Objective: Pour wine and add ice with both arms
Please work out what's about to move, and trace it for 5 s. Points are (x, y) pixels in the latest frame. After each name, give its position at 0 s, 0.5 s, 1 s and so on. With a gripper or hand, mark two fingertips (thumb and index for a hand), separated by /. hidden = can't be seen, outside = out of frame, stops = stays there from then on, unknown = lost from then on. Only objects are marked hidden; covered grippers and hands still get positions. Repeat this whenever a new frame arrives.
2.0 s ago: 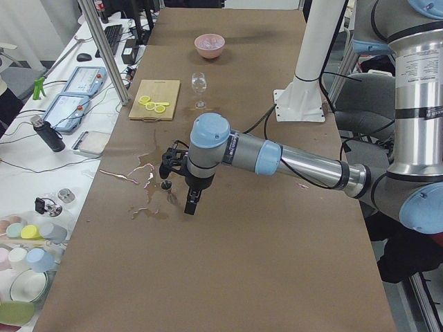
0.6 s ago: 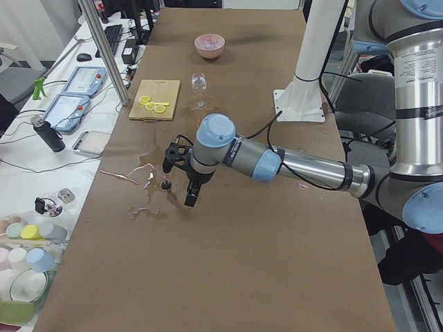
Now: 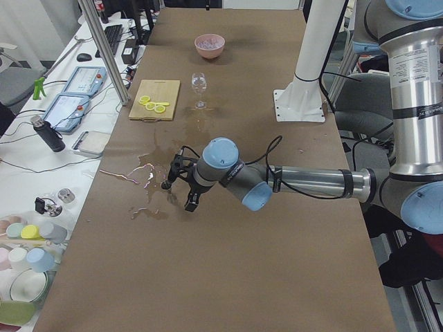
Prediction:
hand on the left: outside outside outside (412, 154)/(401, 158) (407, 163)/(394, 172) outside outside outside outside outside (421, 136)/(410, 136)
hand on the right: outside outside outside (425, 152)/(414, 158) (417, 155)/(405, 162) (411, 151)/(396, 158) (405, 148)/(386, 154) (413, 143)/(397, 149) (423, 138)/(412, 145) (430, 136)/(420, 144) (426, 140)/(408, 149)
robot's left gripper: (187, 206)/(194, 183) (184, 205)/(190, 184) (179, 197)/(185, 178) (172, 199)/(178, 180) (172, 197)/(178, 179) (171, 202)/(177, 185) (168, 200)/(174, 183) (164, 198)/(170, 182) stops
robot's right gripper: (208, 12)/(209, 6) (202, 24)/(202, 17) (203, 35)/(204, 28) (209, 41)/(210, 33) (211, 44)/(212, 37) (212, 46)/(212, 39) (209, 47)/(210, 40) (209, 48)/(210, 40) (209, 49)/(211, 42) (211, 52)/(213, 46) (213, 52)/(214, 47)

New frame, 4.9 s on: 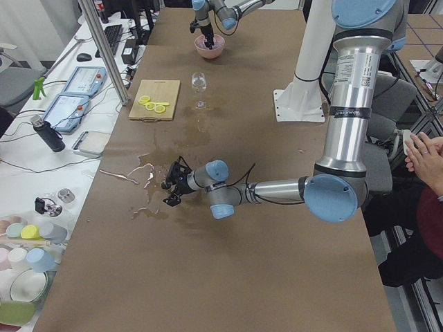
ice cube: (209, 44) (209, 44) (209, 44) (209, 44) (209, 44) (209, 44) (208, 43) (207, 40) (207, 38) (208, 35) (208, 34)
hand on the left: (422, 133)/(411, 134) (415, 149)/(407, 147) (409, 165)/(402, 161) (413, 166)/(406, 164) (421, 163)/(413, 164) (428, 160)/(420, 163) (431, 158)/(422, 162) (431, 157)/(421, 160) (433, 153)/(422, 156) (436, 149)/(426, 149) (436, 147)/(426, 147)
hand on the right: (426, 140)/(408, 149) outside outside outside outside (440, 148)/(435, 155) (440, 148)/(435, 154) (441, 147)/(436, 153) outside outside outside
robot's right gripper: (212, 52)/(214, 47) (213, 52)/(214, 47) (212, 51)/(214, 46) (213, 52)/(214, 47) (212, 50)/(213, 47) (211, 49)/(211, 46) (209, 46)/(210, 43) (208, 43)/(209, 41) (208, 41)/(209, 39) (209, 39)/(210, 37) (210, 38)/(211, 35)

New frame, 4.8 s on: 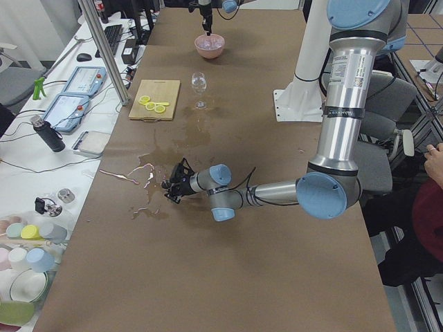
steel jigger: (168, 191) (167, 189) (165, 187) (165, 186) (165, 183) (165, 175) (159, 154) (159, 139) (161, 125) (164, 112) (169, 100)
hand on the left: (437, 147)/(428, 146) (433, 148)/(424, 149) (429, 149)/(420, 152) (433, 145)/(425, 147) (432, 144)/(426, 144) (418, 146)/(417, 143) (433, 144)/(427, 140) outside outside outside outside
hand on the right: outside outside (441, 146)/(433, 148) (440, 137)/(432, 142) (439, 133)/(432, 140) (441, 138)/(436, 145) (438, 133)/(430, 138) (433, 135)/(424, 141) (428, 140)/(417, 146) (424, 142)/(413, 149) outside
robot's left gripper: (166, 196)/(168, 191) (166, 194)/(167, 190) (166, 193)/(167, 189) (166, 191)/(168, 188) (166, 189)/(168, 185) (164, 180)/(166, 176) (158, 158)/(160, 155) (154, 142)/(157, 138) (157, 128)/(159, 125) (162, 115)/(165, 113) (167, 102)/(170, 101)
robot's right gripper: (210, 38)/(211, 36) (210, 37)/(211, 35) (210, 38)/(211, 36) (210, 37)/(211, 35) (209, 36)/(210, 34) (209, 35)/(210, 33) (209, 35)/(210, 33) (208, 33)/(209, 31) (208, 32)/(209, 30) stops

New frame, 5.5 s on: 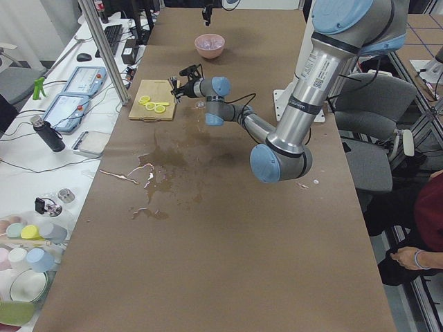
steel jigger: (174, 89) (178, 82) (181, 81) (184, 81) (187, 82) stops
ice cube: (208, 25) (208, 25) (208, 25) (208, 26) (208, 26) (210, 31) (212, 37) (210, 41) (207, 45) stops
robot's left gripper: (172, 93)/(174, 91) (174, 85)/(177, 84) (177, 84)/(180, 83) (183, 85)/(186, 84) (184, 85)/(187, 84) stops
robot's right gripper: (208, 28)/(209, 26) (208, 28)/(209, 26) (208, 28)/(209, 26) (208, 28)/(209, 26) (208, 29)/(209, 27) (212, 33)/(213, 31) (214, 40)/(215, 36) (209, 45)/(210, 41) (208, 48)/(208, 44) stops

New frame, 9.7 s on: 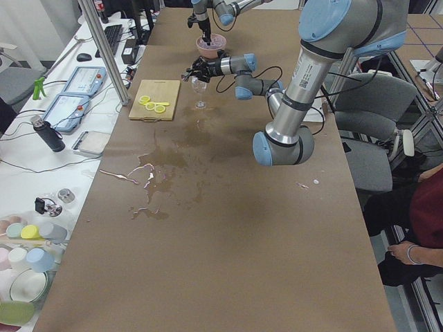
steel jigger: (191, 72) (192, 64) (184, 78) (174, 95) (167, 115) (164, 140) (165, 161) (166, 171) (168, 178) (169, 186) (168, 186)
ice cube: (208, 44) (206, 41) (204, 36) (203, 30) (200, 34) (192, 53) (195, 61) (195, 66) (195, 71) (195, 75) (198, 85)
robot's left gripper: (186, 71)/(188, 75) (187, 64)/(189, 67) (180, 72)/(182, 74) (170, 93)/(173, 94) (161, 118)/(164, 117) (160, 146)/(162, 143) (162, 168)/(165, 164) (163, 177)/(166, 174) (165, 184)/(167, 180) (168, 190)/(170, 187) (167, 191)/(170, 187)
robot's right gripper: (210, 47)/(211, 44) (207, 43)/(208, 41) (206, 37)/(207, 35) (206, 29)/(207, 26) (201, 36)/(202, 33) (194, 57)/(195, 54) (196, 66)/(197, 63) (198, 70)/(199, 67) (196, 75)/(196, 72) (195, 76)/(195, 72) (194, 76)/(195, 67)

